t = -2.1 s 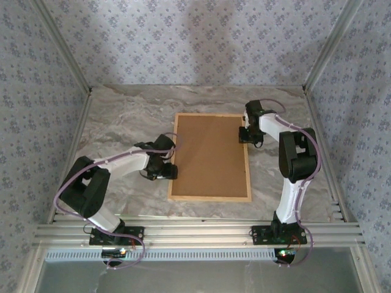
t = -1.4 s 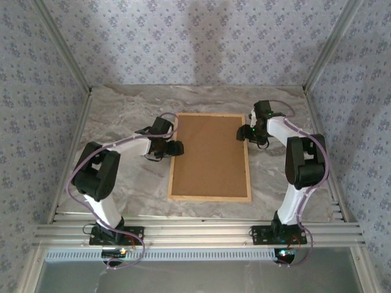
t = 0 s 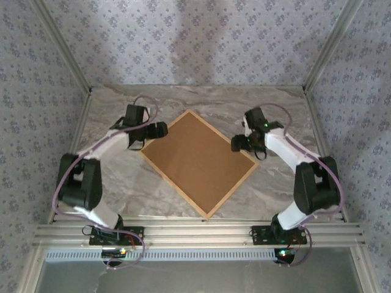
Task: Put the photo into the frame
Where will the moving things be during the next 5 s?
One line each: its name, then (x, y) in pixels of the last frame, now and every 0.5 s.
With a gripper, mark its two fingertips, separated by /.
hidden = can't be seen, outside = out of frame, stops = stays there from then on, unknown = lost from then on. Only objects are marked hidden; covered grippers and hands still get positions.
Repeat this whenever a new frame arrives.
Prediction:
robot's left gripper: (150, 133)/(165, 130) (160, 127)/(174, 125) (158, 136)/(165, 136) (148, 159)/(152, 158) (145, 159)/(148, 158) stops
robot's right gripper: (235, 147)/(252, 148) (243, 171)/(261, 175) (238, 161)/(253, 166) (236, 152)/(249, 155) (231, 139)/(244, 141) (244, 143)/(256, 143) (241, 148)/(251, 148) stops

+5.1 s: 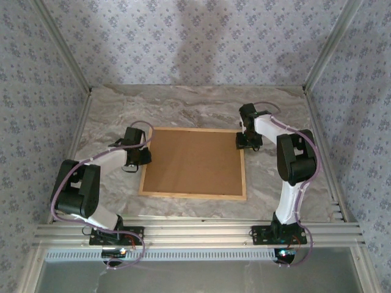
robot's right gripper: (240, 148)/(249, 148) (238, 148)/(247, 147) (237, 148)/(246, 147) (236, 148)/(245, 147) (240, 154)/(250, 153) (244, 178)/(254, 177) (242, 179)/(252, 179) (239, 180)/(249, 180) (239, 179)/(249, 179) (237, 155)/(247, 157) (240, 155)/(243, 155)

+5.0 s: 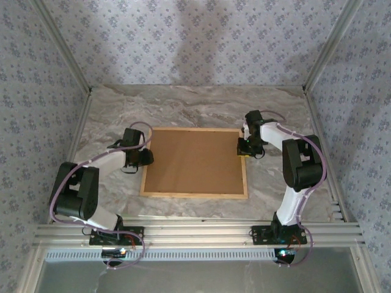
robot's left gripper: (145, 160)/(151, 159) (141, 147)/(151, 144) (140, 146)/(148, 145) (142, 147)/(150, 145) (143, 147)/(152, 146) (143, 147)/(153, 146) (144, 147)/(154, 145) (151, 149)/(160, 147) (148, 151)/(160, 148) (143, 150)/(154, 147) (144, 150)/(151, 149)

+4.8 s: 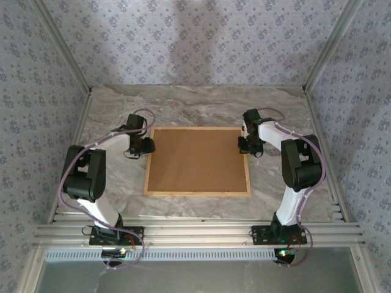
robot's left gripper: (144, 151)/(152, 149) (143, 149)/(151, 146) (144, 148)/(151, 146) (145, 148)/(153, 146) (146, 148)/(155, 146) (141, 143)/(153, 140) (136, 166)/(145, 163) (140, 170)/(148, 168) (142, 169)/(150, 167) stops

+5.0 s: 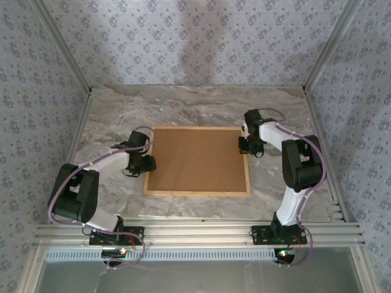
wooden picture frame: (198, 161) (191, 159) (185, 157) (184, 157) (184, 156) (184, 155) (184, 153) (183, 151) (182, 149) stops
robot's left gripper: (142, 170)/(152, 167) (148, 152)/(160, 149) (196, 167)/(205, 176) (213, 177)/(215, 189) (214, 179)/(214, 187) (215, 181)/(215, 184) (214, 180)/(215, 182) (215, 176)/(215, 178) (213, 171)/(216, 180) (206, 167)/(208, 183) (204, 167)/(203, 180)
robot's right gripper: (242, 153)/(245, 153) (238, 151)/(242, 151) (227, 139)/(238, 141) (236, 153)/(251, 155) (236, 157)/(251, 159) (236, 165)/(250, 166) (231, 170)/(243, 172) (228, 170)/(237, 173) (231, 168)/(235, 170) (230, 167)/(233, 170) (229, 167)/(232, 170)

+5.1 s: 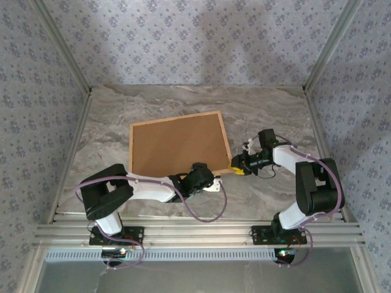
wooden picture frame: (180, 148) (177, 145) (165, 141) (145, 140) (138, 139) (139, 140) (139, 139) (147, 133) (170, 124) (190, 128) (190, 137)
robot's left gripper: (204, 167)/(203, 178) (202, 165)/(202, 170) (186, 157)/(187, 161) (166, 146)/(167, 150) (163, 142)/(164, 147) (165, 143)/(165, 148) (165, 142)/(165, 146) (163, 121)/(171, 143) (149, 106)/(169, 125) (153, 129)/(173, 139) (150, 141)/(168, 144)
robot's right gripper: (229, 167)/(232, 170) (228, 162)/(231, 166) (229, 134)/(237, 137) (212, 140)/(221, 129) (201, 153)/(205, 134) (191, 149)/(192, 136) (191, 145)/(191, 139) (193, 143)/(194, 138) (213, 116)/(216, 114) (234, 132)/(236, 134) (236, 148)/(238, 151)

